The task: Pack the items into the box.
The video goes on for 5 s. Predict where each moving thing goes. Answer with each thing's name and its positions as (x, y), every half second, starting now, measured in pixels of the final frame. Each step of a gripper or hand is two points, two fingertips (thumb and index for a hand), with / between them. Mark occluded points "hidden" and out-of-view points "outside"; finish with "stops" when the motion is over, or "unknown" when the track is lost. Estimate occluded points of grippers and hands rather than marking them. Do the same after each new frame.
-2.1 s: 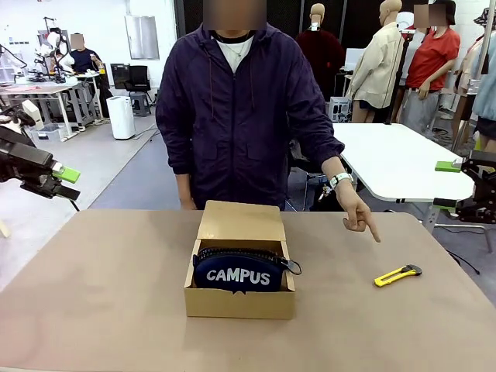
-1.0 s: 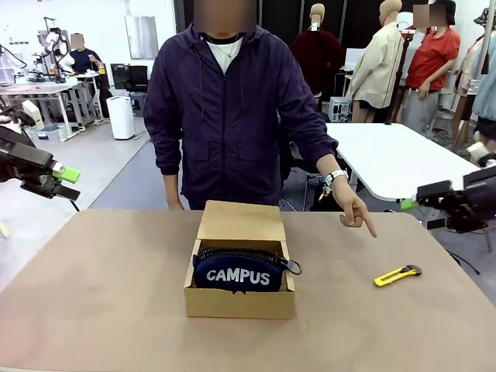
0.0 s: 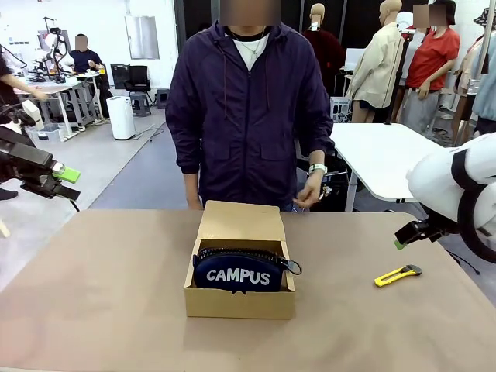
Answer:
hand on the right: (298, 197)/(294, 202) (291, 211)/(295, 219) stops
robot's right gripper: (430, 240)/(399, 245) (416, 242)/(390, 250) (396, 242)/(391, 265) (390, 254)/(403, 281) (401, 253)/(417, 281) (402, 261)/(422, 288) (394, 265)/(414, 291) (387, 265)/(406, 290) (388, 266)/(406, 291) (390, 271)/(403, 290) (391, 275)/(397, 283)

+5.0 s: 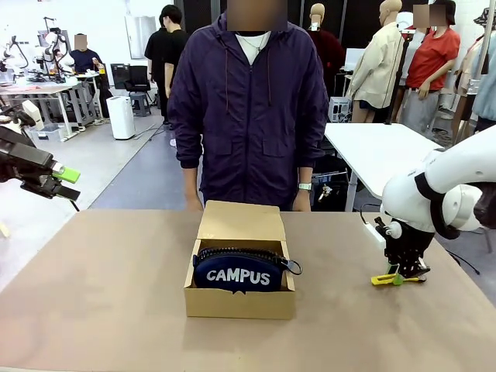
yellow utility knife: (398, 279) (402, 267) (405, 255) (404, 244) (388, 238) (309, 211) (253, 215) (239, 232) (242, 239) (244, 243) hidden
robot's right gripper: (391, 275)/(397, 283) (393, 280)/(398, 286) (399, 250)/(404, 256) (400, 246)/(405, 252) (381, 237)/(385, 243) (304, 210)/(307, 216) (253, 212)/(254, 218) (235, 229)/(237, 235) (237, 234)/(238, 240) (241, 246)/(241, 251) (239, 242)/(241, 254)

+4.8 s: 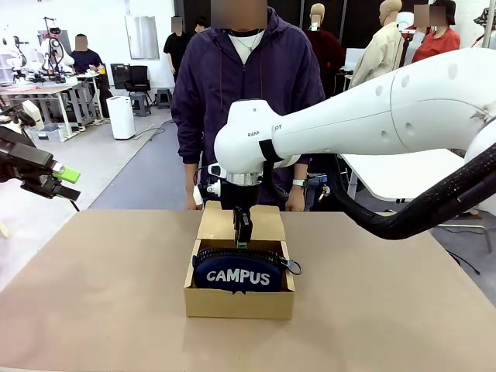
hand on the left: (202, 207)/(198, 216) (199, 207)/(194, 215) (201, 208)/(196, 216) (202, 208)/(197, 216) (202, 208)/(197, 217) (202, 208)/(198, 217) (203, 209)/(198, 218) (204, 209)/(199, 218) (210, 124)/(204, 126) (221, 36)/(212, 30) (228, 156)/(216, 158)
hand on the right: (285, 207)/(290, 215) (284, 208)/(288, 216) (284, 208)/(288, 217) (284, 209)/(289, 217) (285, 209)/(289, 218) (285, 209)/(290, 218) (286, 210)/(291, 218) (286, 211)/(291, 219) (299, 125)/(305, 126) (303, 37)/(312, 30) (258, 156)/(271, 161)
robot's right gripper: (240, 245)/(241, 253) (239, 237)/(242, 253) (259, 221)/(259, 237) (332, 203)/(320, 208) (344, 215)/(329, 216) (339, 205)/(323, 189) (366, 201)/(354, 163) (373, 196)/(370, 154) (370, 199)/(365, 157) stops

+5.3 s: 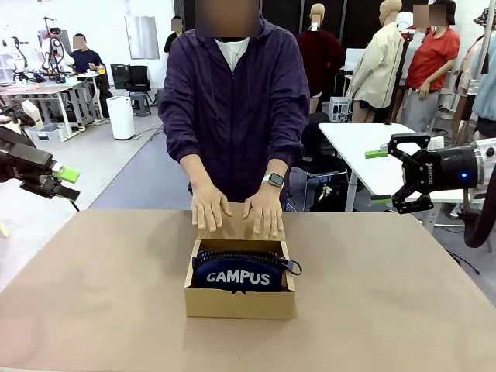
hand on the left: (231, 215)/(220, 226) (229, 217)/(217, 229) (226, 194)/(219, 205) (214, 205)/(209, 215) (206, 211)/(202, 220) (205, 210)/(200, 219) (204, 209)/(199, 218) (203, 209)/(198, 218) stops
hand on the right: (244, 217)/(257, 233) (244, 217)/(257, 233) (243, 191)/(250, 205) (276, 204)/(281, 215) (296, 211)/(300, 221) (294, 210)/(297, 220) (291, 210)/(295, 219) (290, 210)/(293, 219) stops
robot's left gripper: (78, 179)/(78, 195) (83, 180)/(82, 196) (140, 184)/(124, 199) (144, 189)/(126, 204) (173, 202)/(158, 220) (198, 210)/(186, 232) (217, 210)/(209, 235) (222, 211)/(216, 237) (223, 211)/(217, 237) (225, 217)/(221, 234) (223, 216)/(220, 228)
robot's right gripper: (371, 199)/(366, 157) (368, 205)/(360, 164) (344, 234)/(319, 204) (343, 236)/(317, 209) (324, 244)/(301, 219) (300, 246)/(285, 218) (289, 245)/(278, 216) (280, 242)/(272, 213) (277, 238)/(271, 210) (273, 234)/(268, 216) (271, 230)/(267, 217)

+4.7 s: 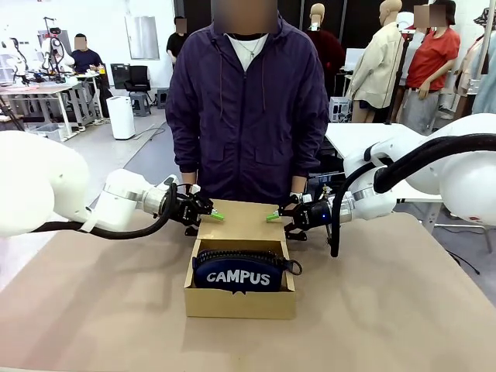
cardboard box with hinged lid: (240, 263) (240, 257) (240, 249) (240, 249) (240, 248) (240, 250) (240, 256) (240, 263) (241, 269) (241, 275) (242, 279)
robot's left gripper: (225, 220)/(222, 232) (221, 208)/(219, 219) (215, 194)/(214, 205) (215, 196)/(214, 207) (219, 195)/(219, 204) (216, 203)/(215, 210) (217, 204)/(217, 207) (210, 235)/(212, 235) (201, 233)/(206, 232) (183, 233)/(191, 231) (151, 227)/(159, 222)
robot's right gripper: (271, 232)/(268, 218) (270, 226)/(267, 213) (276, 215)/(273, 202) (276, 219)/(273, 207) (274, 214)/(271, 203) (269, 203)/(267, 197) (270, 217)/(268, 215) (271, 229)/(268, 230) (266, 231)/(264, 232) (290, 234)/(290, 236) (318, 222)/(320, 222)

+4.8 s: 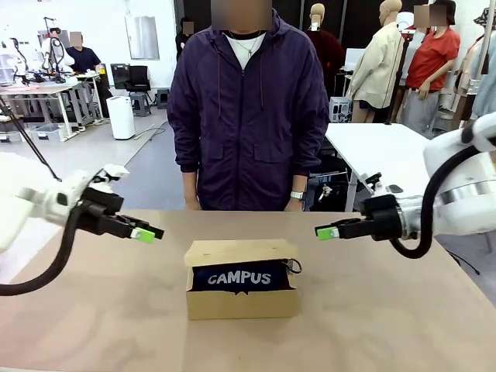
hand on the left: (201, 211)/(197, 220) (201, 211)/(197, 220) (201, 211)/(197, 220) (201, 211)/(197, 220) (200, 211)/(195, 220) (201, 211)/(196, 220) (201, 211)/(197, 220) (202, 211)/(198, 220) (211, 210)/(205, 218) (219, 209)/(213, 215) (217, 239)/(211, 249)
hand on the right: (284, 212)/(289, 221) (284, 212)/(289, 221) (284, 212)/(289, 221) (284, 212)/(288, 221) (282, 212)/(287, 221) (281, 211)/(286, 220) (282, 211)/(287, 220) (283, 211)/(288, 220) (281, 208)/(285, 216) (280, 204)/(282, 212) (279, 236)/(281, 247)
robot's left gripper: (155, 238)/(164, 234) (175, 211)/(178, 206) (214, 227)/(214, 219) (216, 231)/(217, 220) (222, 262)/(225, 243) (224, 283)/(228, 262) (224, 283)/(228, 262) (207, 239)/(213, 218) (152, 231)/(162, 220) (77, 249)/(87, 259) (75, 250)/(82, 264)
robot's right gripper: (316, 233)/(318, 234) (292, 212)/(289, 214) (265, 222)/(259, 229) (262, 224)/(258, 233) (259, 250)/(259, 271) (258, 264)/(257, 286) (257, 263)/(255, 284) (262, 228)/(262, 246) (311, 218)/(314, 215) (380, 244)/(389, 221) (393, 253)/(400, 228)

